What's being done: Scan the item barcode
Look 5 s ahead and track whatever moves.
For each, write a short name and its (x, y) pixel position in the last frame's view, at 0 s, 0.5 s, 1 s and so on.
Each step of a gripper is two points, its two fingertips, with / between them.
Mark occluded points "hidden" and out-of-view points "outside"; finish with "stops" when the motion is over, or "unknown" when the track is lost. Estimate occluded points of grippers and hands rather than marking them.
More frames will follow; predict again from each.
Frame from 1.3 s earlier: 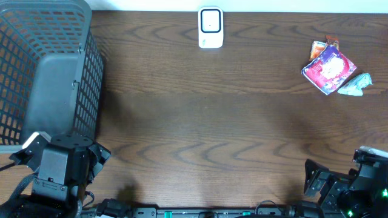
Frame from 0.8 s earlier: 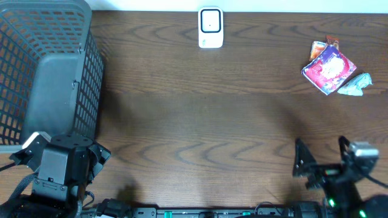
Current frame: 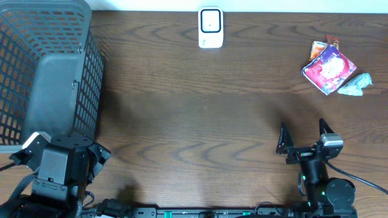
robot's left gripper: (69, 166)/(97, 136) (69, 166)/(97, 136) (69, 166)/(97, 136) (69, 166)/(97, 136) (69, 166)/(97, 136) (69, 166)/(97, 136) (66, 165)/(95, 136) (78, 131)/(109, 111) (96, 122)/(130, 122) (95, 113)/(131, 116) (100, 117)/(134, 120)

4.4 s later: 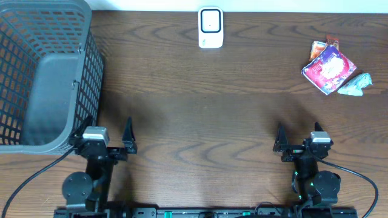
robot's left gripper: (93, 114)/(129, 116) (99, 115)/(133, 119) (101, 122)/(133, 123) stops

